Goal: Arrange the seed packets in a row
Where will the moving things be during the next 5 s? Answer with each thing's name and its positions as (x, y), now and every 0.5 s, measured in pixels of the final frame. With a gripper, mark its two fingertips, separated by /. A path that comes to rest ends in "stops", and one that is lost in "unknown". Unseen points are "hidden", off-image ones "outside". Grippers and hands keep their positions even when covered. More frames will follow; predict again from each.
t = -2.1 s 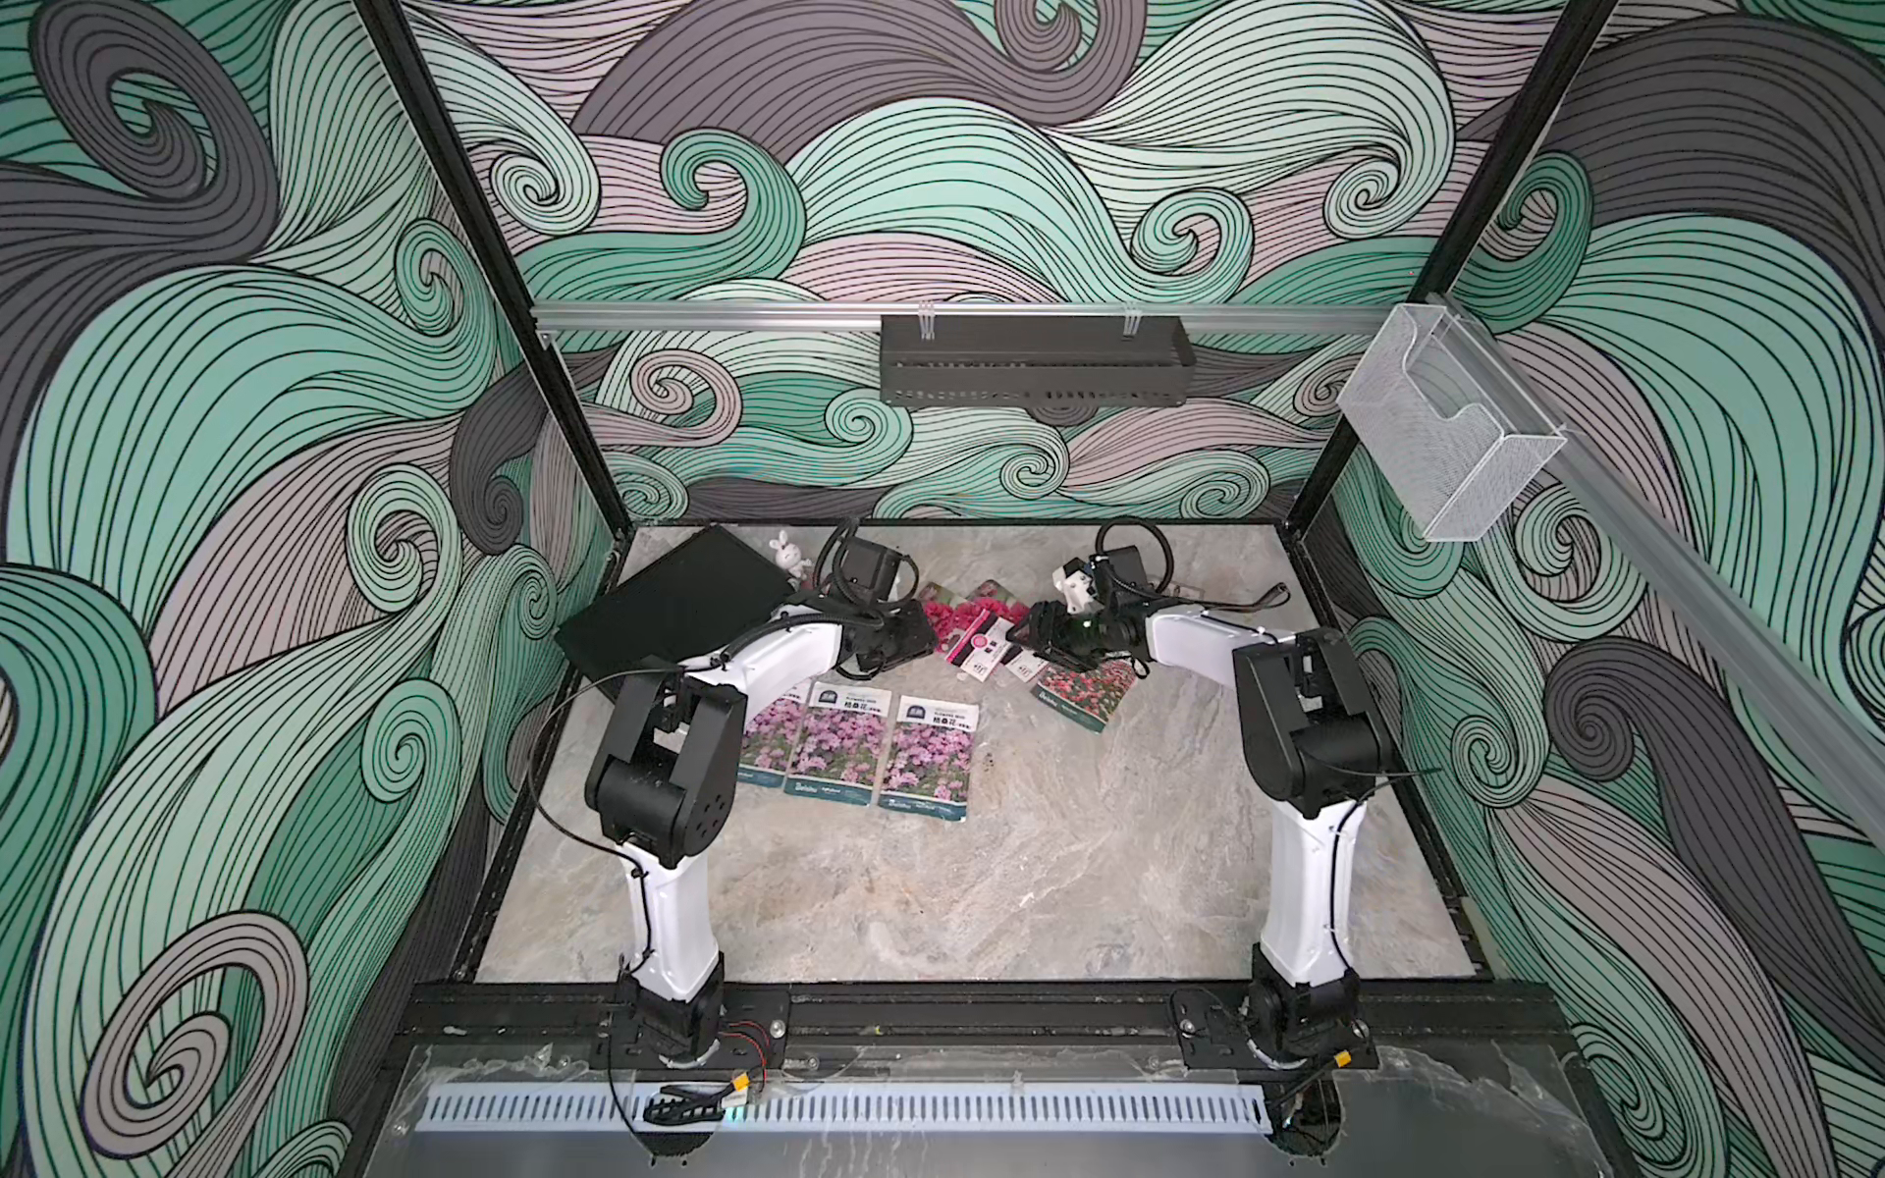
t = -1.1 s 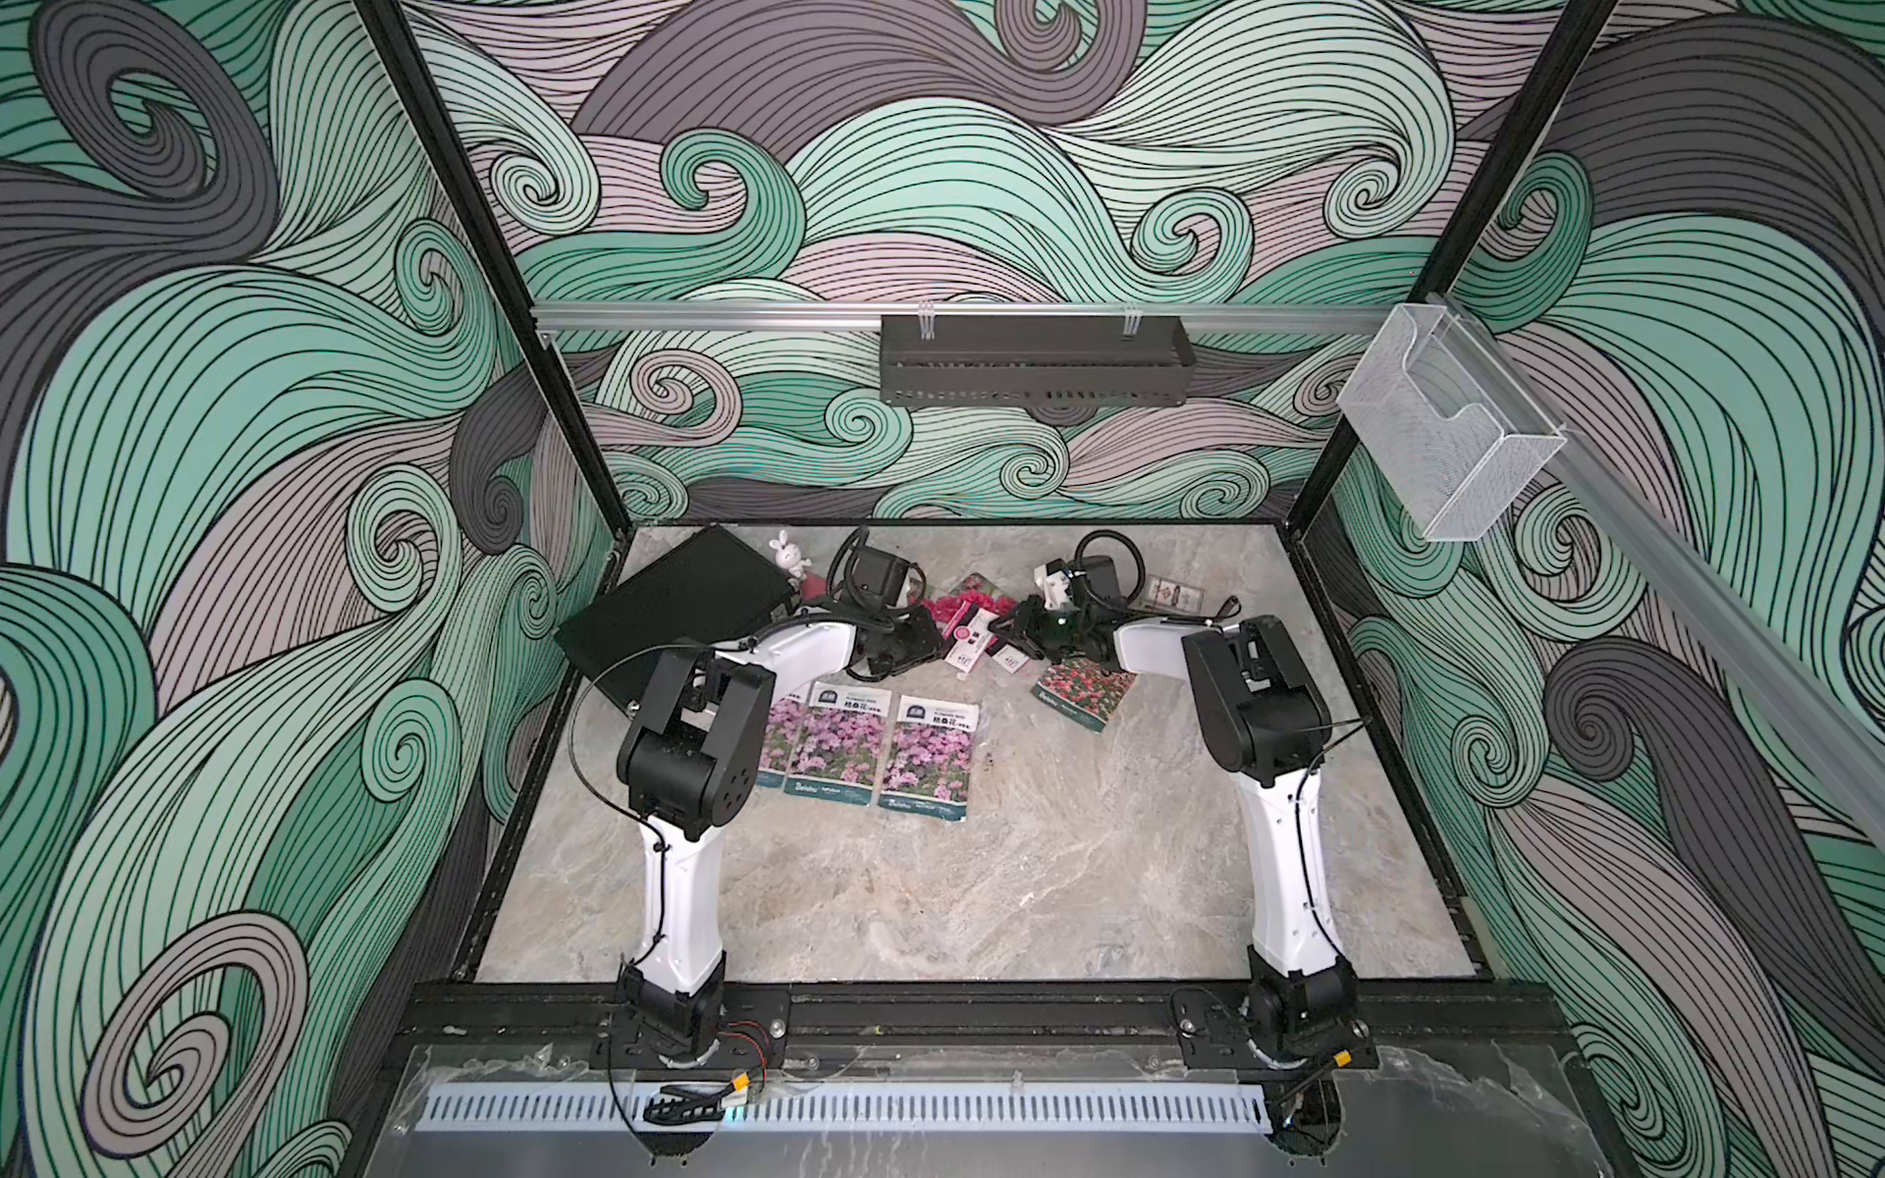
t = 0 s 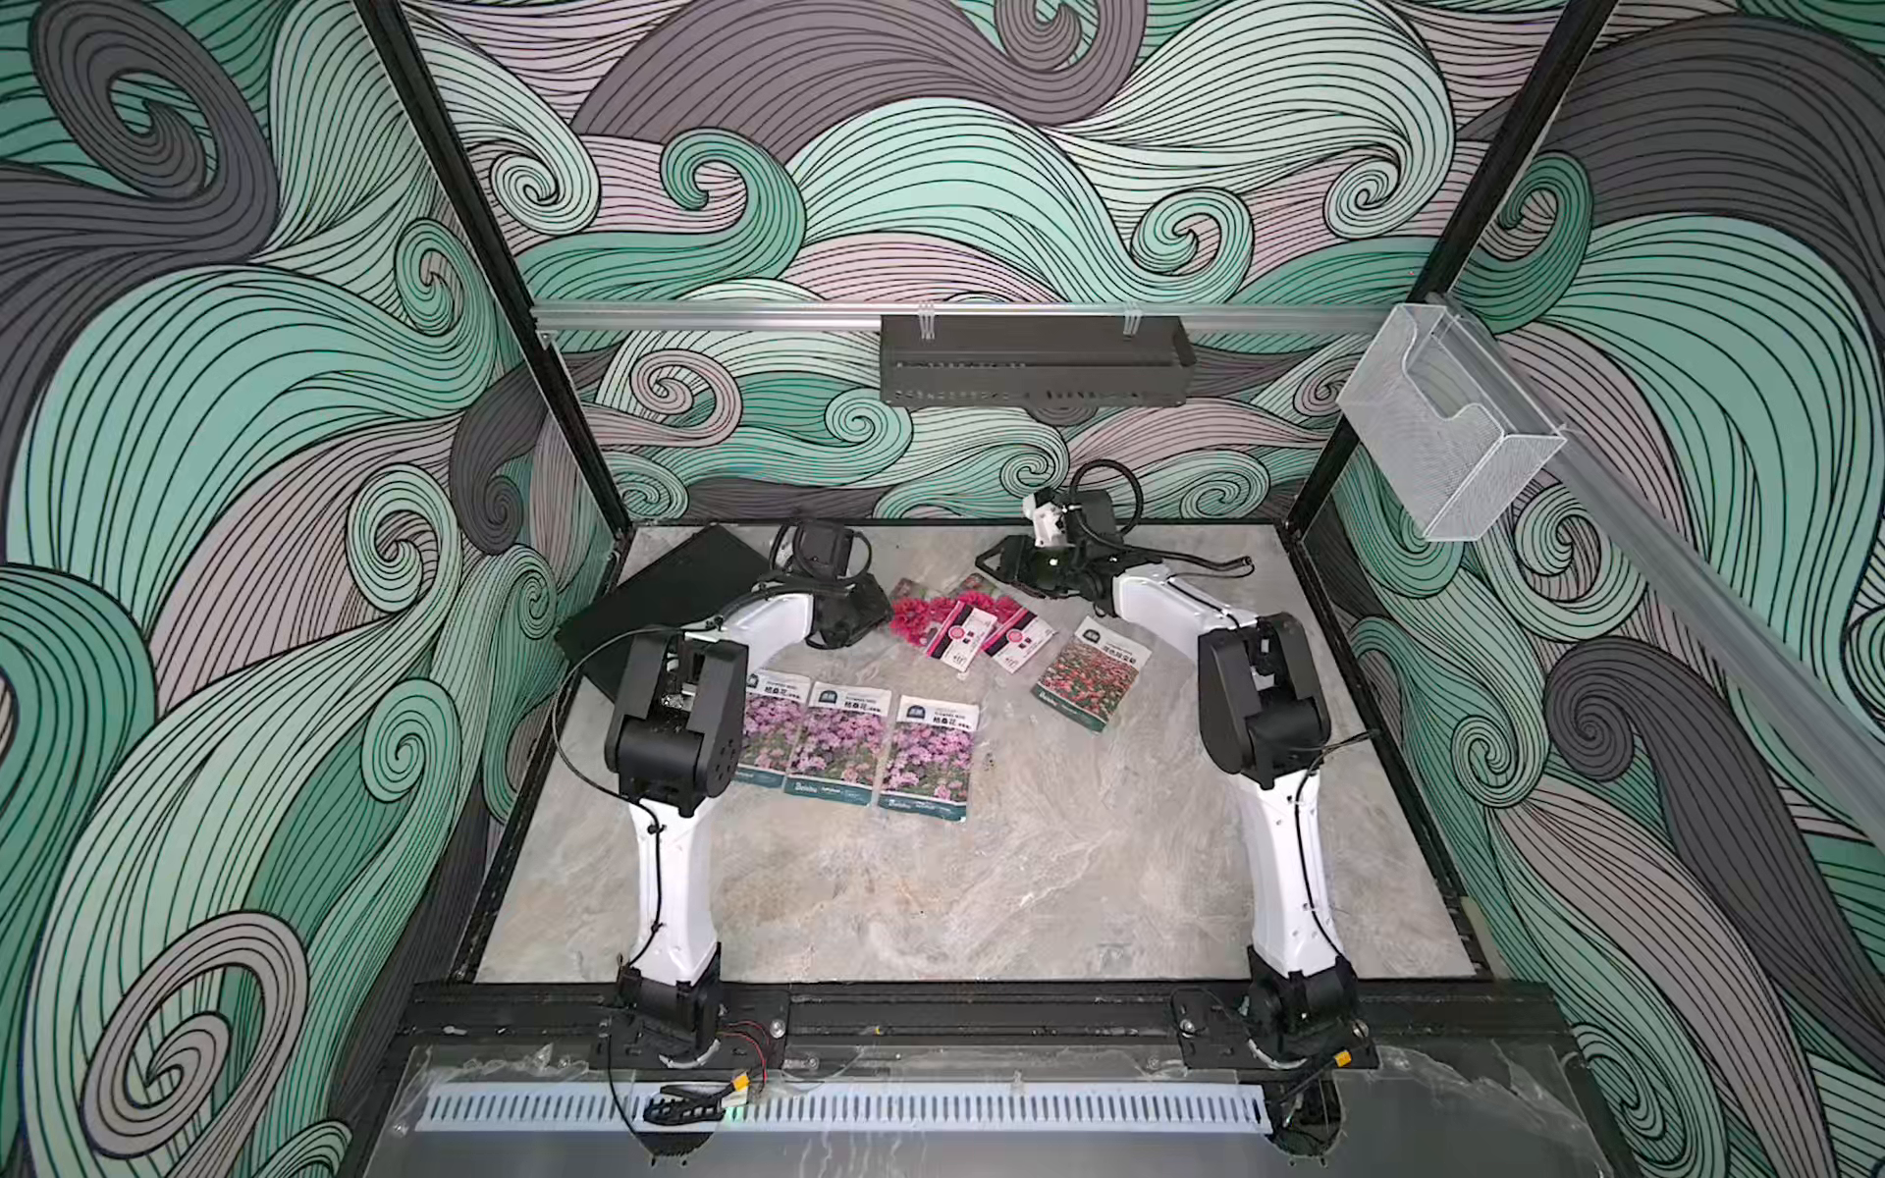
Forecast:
red flower seed packet: (939, 621) (939, 621) (948, 628) (956, 635) (954, 641) (950, 646) (949, 643) (966, 626) (1027, 679) (1058, 770) (1045, 781)
robot's left gripper: (874, 625)/(893, 612) (876, 598)/(895, 587) (899, 597)/(917, 588) (924, 606)/(942, 598) (925, 606)/(942, 598) (925, 607)/(942, 598) (926, 609)/(943, 600) (917, 535)/(938, 524) (883, 585)/(906, 572) (894, 612)/(918, 599) (900, 624)/(925, 612)
robot's right gripper: (977, 561)/(997, 570) (978, 578)/(1001, 586) (998, 601)/(1024, 611) (1007, 607)/(1030, 616) (989, 627)/(1006, 635) (973, 641)/(987, 647) (966, 635)/(967, 636) (978, 594)/(979, 595) (1053, 658)/(1054, 658) (1090, 776)/(1092, 777) (1078, 784)/(1080, 785)

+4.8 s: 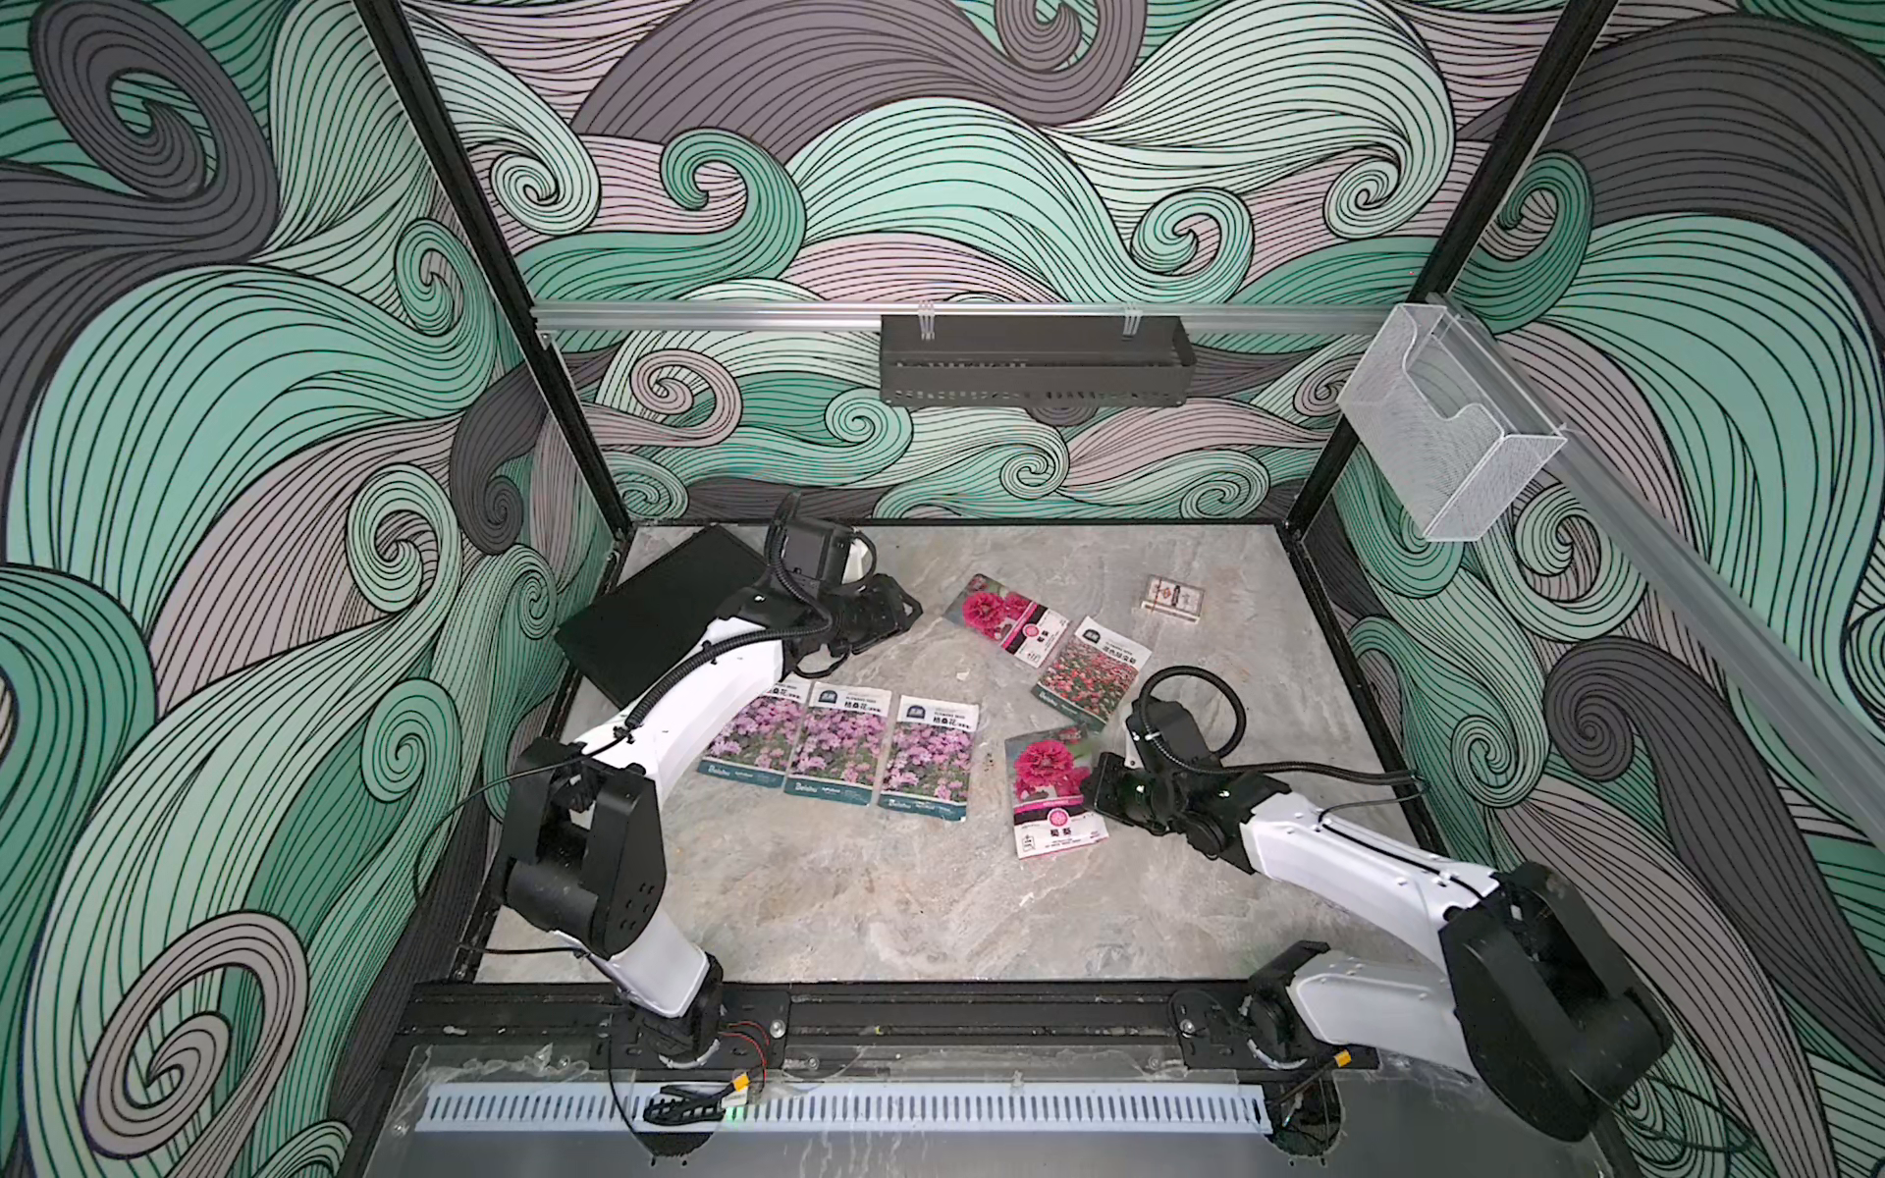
red flower seed packet: (1051, 789) (1037, 772) (1022, 745) (1013, 730) (1013, 730) (1013, 730) (1022, 739) stops
multicolored flower seed packet: (1090, 674) (1090, 674) (1096, 677) (1096, 680) (1096, 680) (1102, 680) (1140, 695) (1150, 701) stops
robot's left gripper: (896, 622)/(921, 610) (901, 626)/(925, 614) (901, 631)/(925, 619) (901, 631)/(926, 620) (906, 630)/(931, 620) (939, 636)/(962, 627) (972, 619)/(995, 612) (998, 625)/(1019, 619) (1032, 640)/(1054, 635) (1059, 654)/(1081, 651) (1023, 599)/(1048, 599)
robot's right gripper: (1081, 786)/(1083, 787) (1068, 769)/(1070, 770) (1050, 746)/(1052, 747) (1037, 721)/(1070, 732) (1055, 660)/(1085, 672) (1053, 678)/(1080, 692) (1098, 690)/(1126, 707) (1149, 680)/(1181, 701) (1170, 661)/(1206, 684) (1171, 668)/(1211, 690) (1156, 679)/(1196, 700)

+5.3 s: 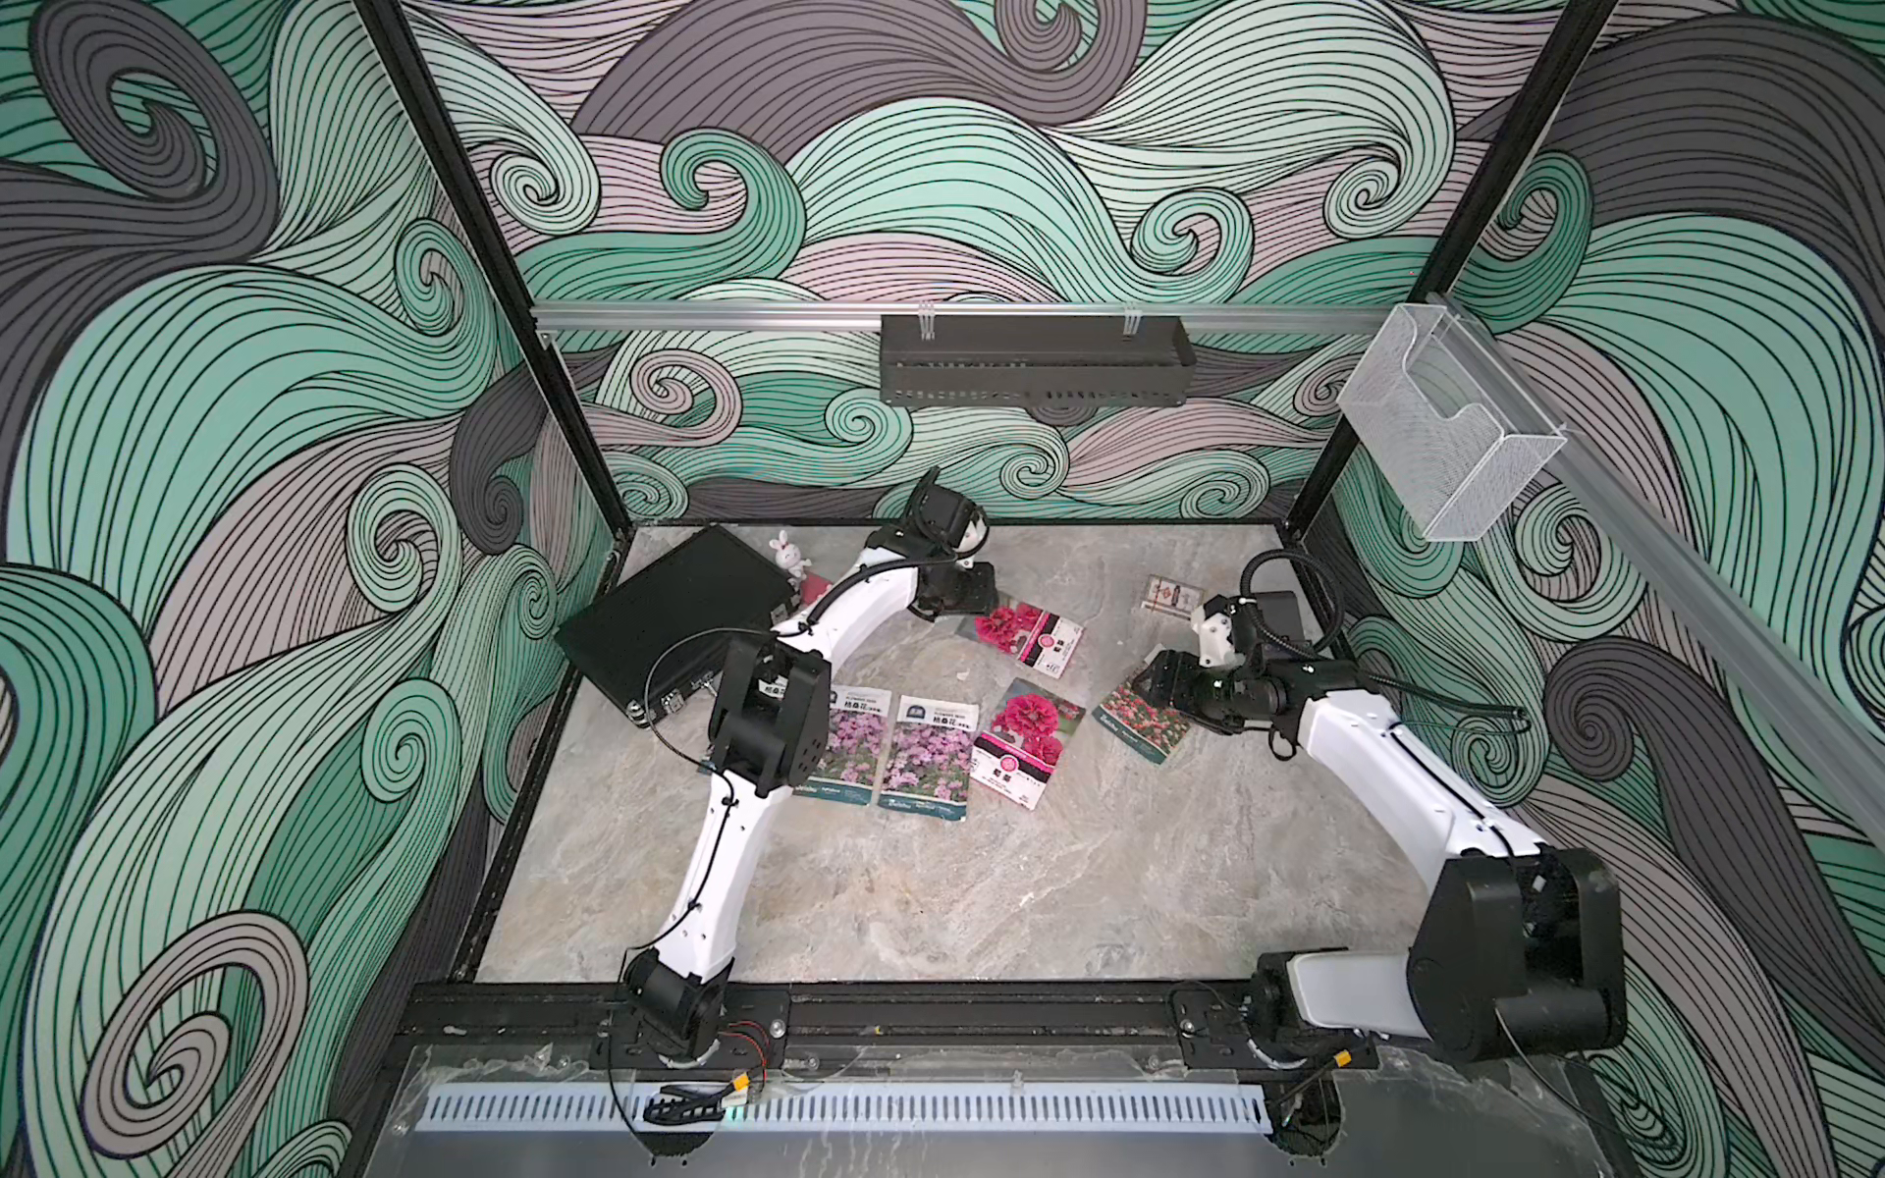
red flower seed packet: (1022, 633) (1027, 631) (1044, 630) (1081, 630) stops
robot's left gripper: (974, 603)/(999, 604) (956, 618)/(980, 616) (972, 623)/(996, 621) (1034, 624)/(1056, 622) (891, 521)/(919, 515) (803, 729)/(835, 725) (814, 789)/(844, 781) (822, 798)/(850, 790) (836, 757)/(864, 750) (835, 753)/(861, 747) (850, 733)/(874, 726)
robot's right gripper: (1134, 684)/(1175, 701) (1121, 684)/(1162, 699) (1119, 687)/(1161, 702) (1121, 691)/(1164, 706) (1022, 685)/(1065, 686) (945, 759)/(988, 747) (953, 771)/(996, 759) (964, 775)/(1007, 765) (967, 768)/(1010, 758) (927, 759)/(968, 750) (928, 749)/(970, 742)

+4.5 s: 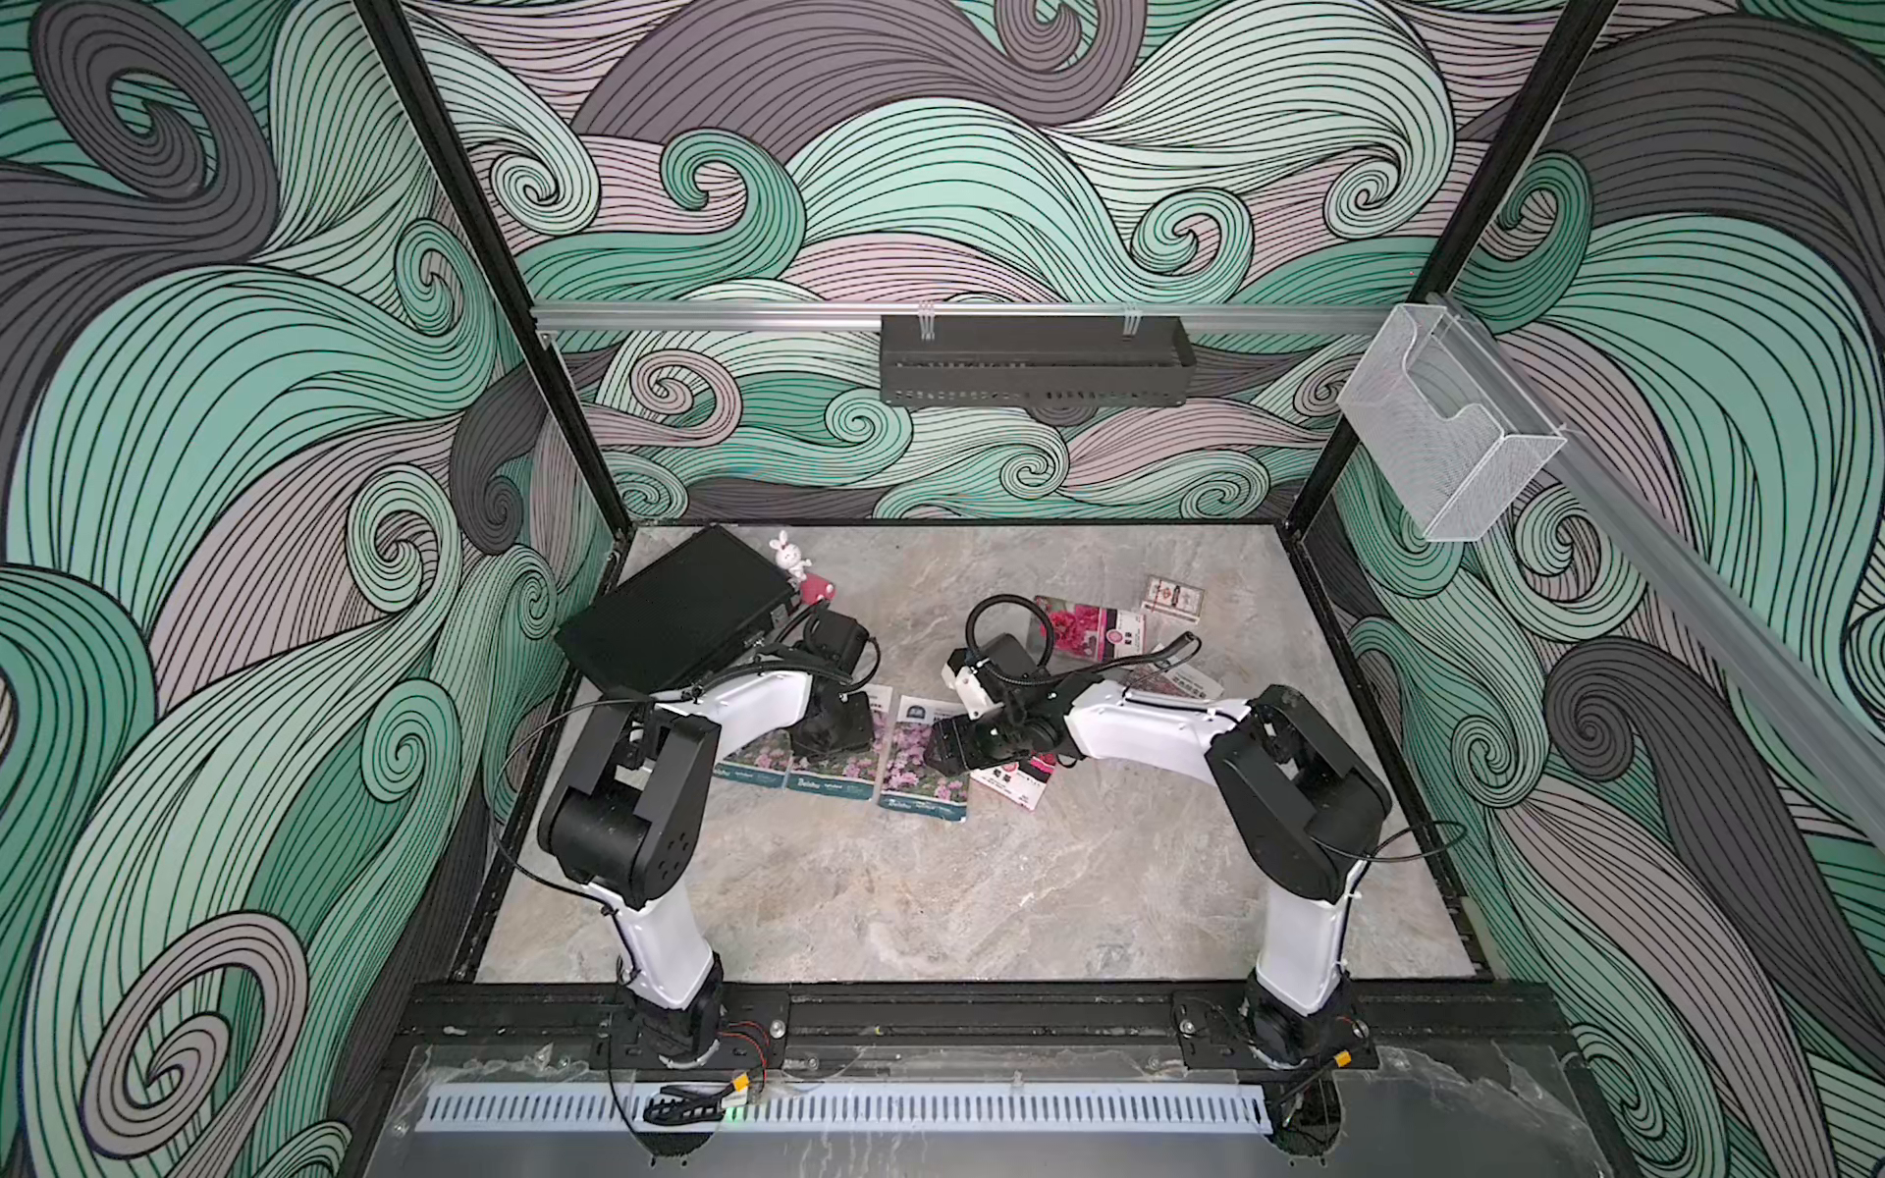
purple flower seed packet: (928, 757) (946, 738) (963, 724) stops
red flower seed packet: (1025, 742) (1042, 725) (1054, 713) stops
robot's left gripper: (836, 751)/(862, 745) (851, 733)/(875, 725) (870, 729)/(894, 722) (861, 733)/(887, 725) (781, 706)/(807, 696) (754, 715)/(779, 705) (765, 730)/(788, 719) (793, 718)/(815, 707) (804, 723)/(826, 713) (799, 734)/(820, 724) (796, 690)/(819, 679)
robot's right gripper: (925, 759)/(966, 750) (931, 746)/(973, 740) (953, 721)/(993, 715) (964, 707)/(1005, 701) (955, 661)/(991, 656) (959, 689)/(995, 686) (960, 699)/(995, 696) stops

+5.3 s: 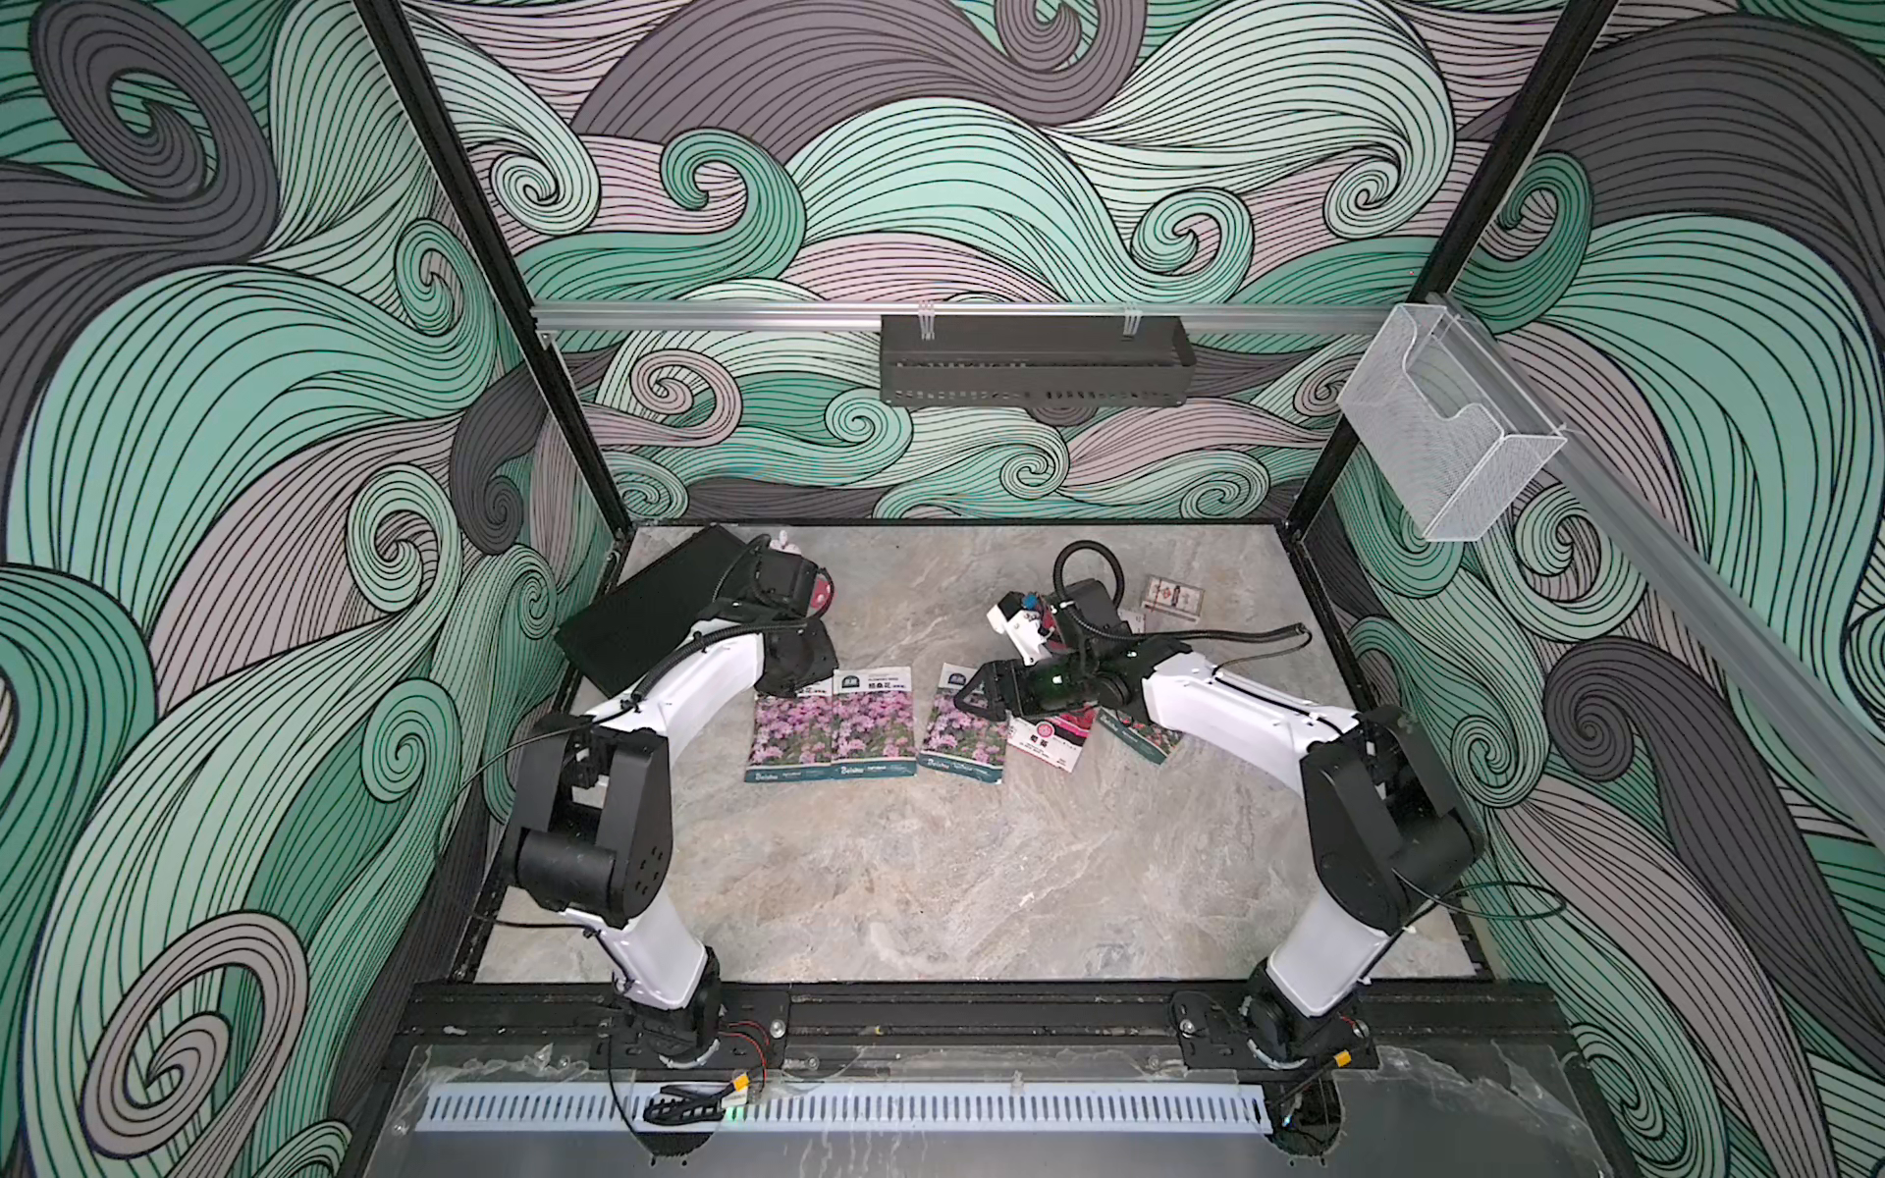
robot's left gripper: (799, 676)/(823, 666) (803, 704)/(826, 695) (803, 709)/(825, 702) (802, 709)/(824, 704) (797, 713)/(819, 708) (800, 672)/(826, 666) (846, 669)/(871, 664) (857, 699)/(881, 693) (863, 714)/(886, 709) stops

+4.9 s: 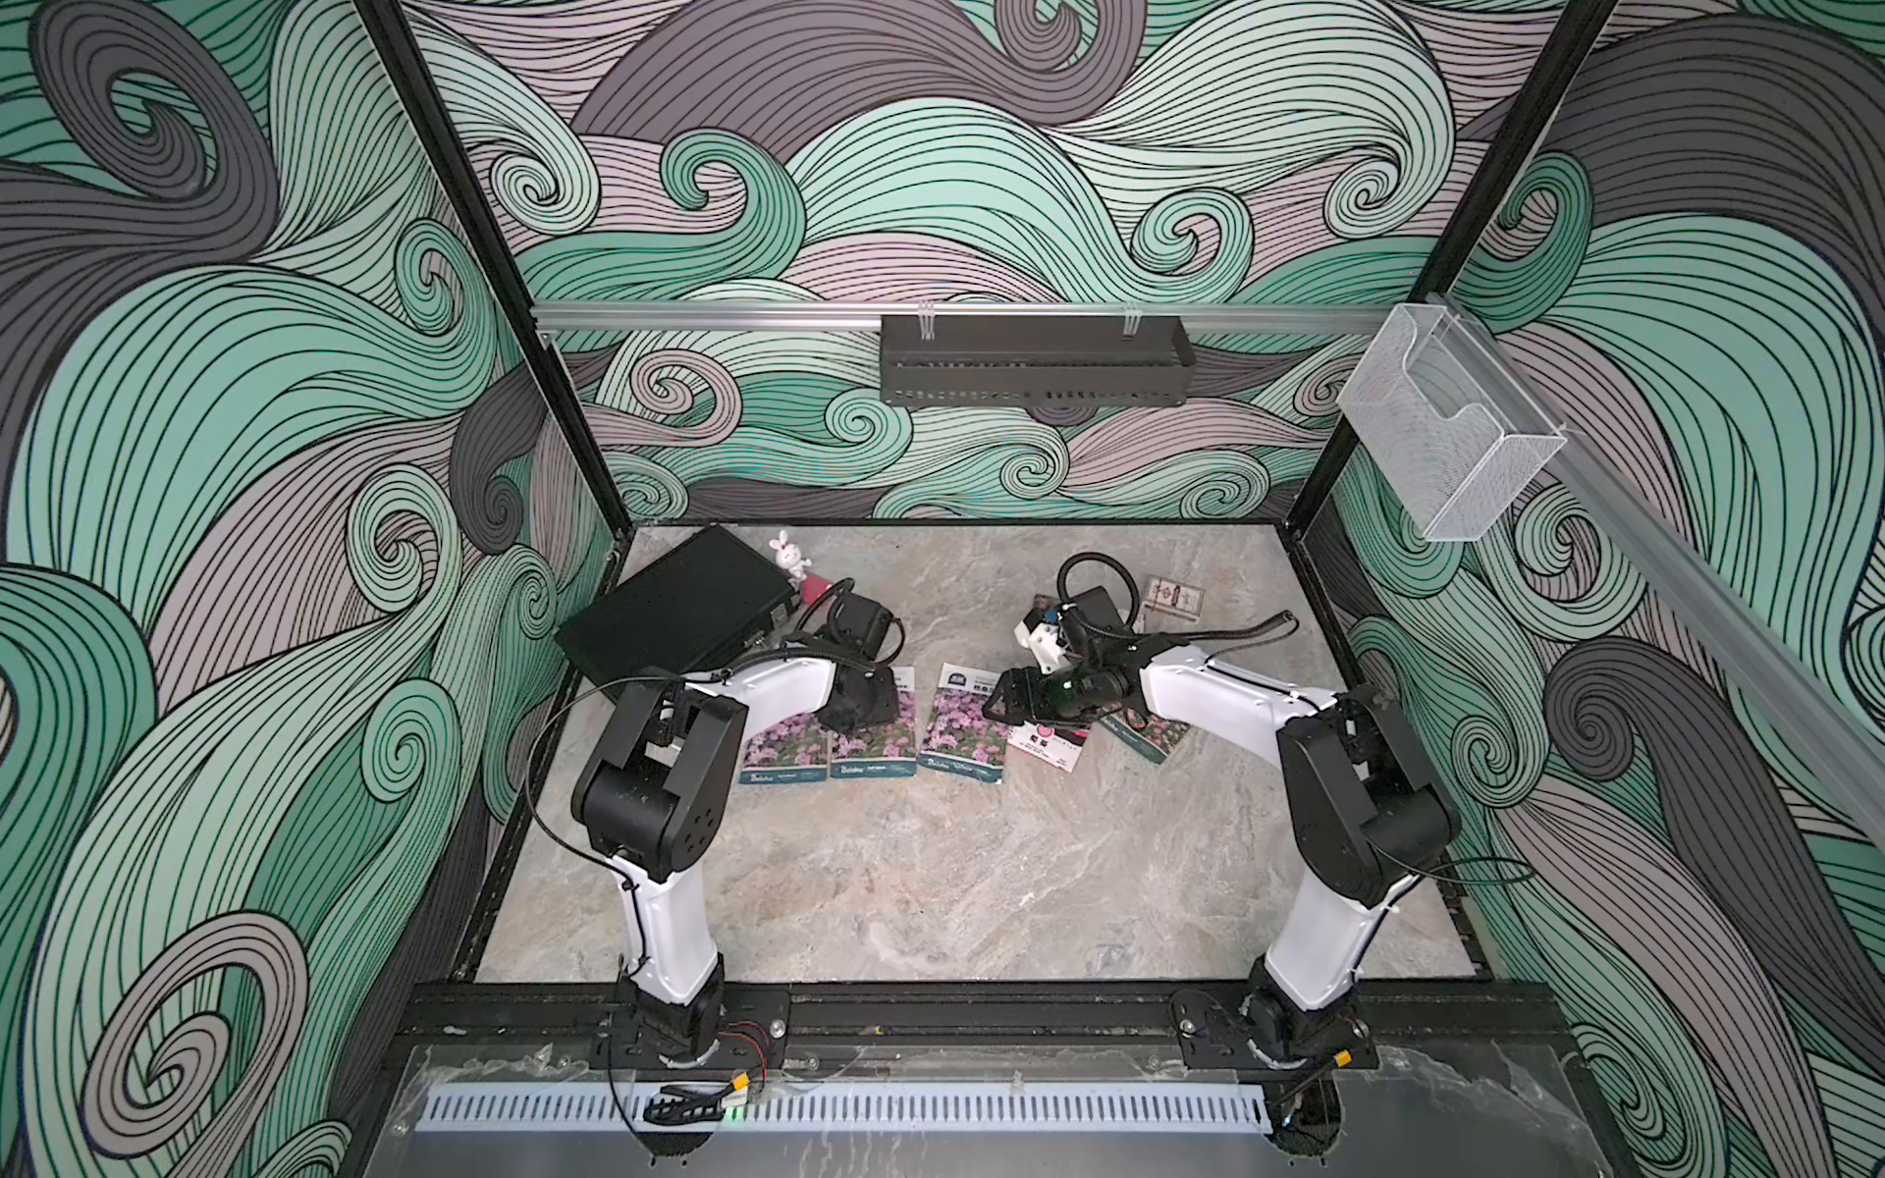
robot's left gripper: (863, 717)/(887, 712) (858, 639)/(885, 632) (835, 655)/(863, 649) (826, 650)/(855, 645) (820, 649)/(849, 643) (813, 651)/(841, 644) (816, 655)/(844, 649) (835, 673)/(862, 666) (849, 687)/(875, 681) stops
robot's right gripper: (983, 713)/(1024, 716) (960, 719)/(1002, 719) (956, 710)/(999, 704) (959, 719)/(1002, 708) (947, 741)/(991, 722) (951, 737)/(996, 716) (1009, 670)/(1058, 670) (1021, 700)/(1072, 710) (1067, 712)/(1105, 737) (1063, 696)/(1082, 717) (1078, 708)/(1080, 709)

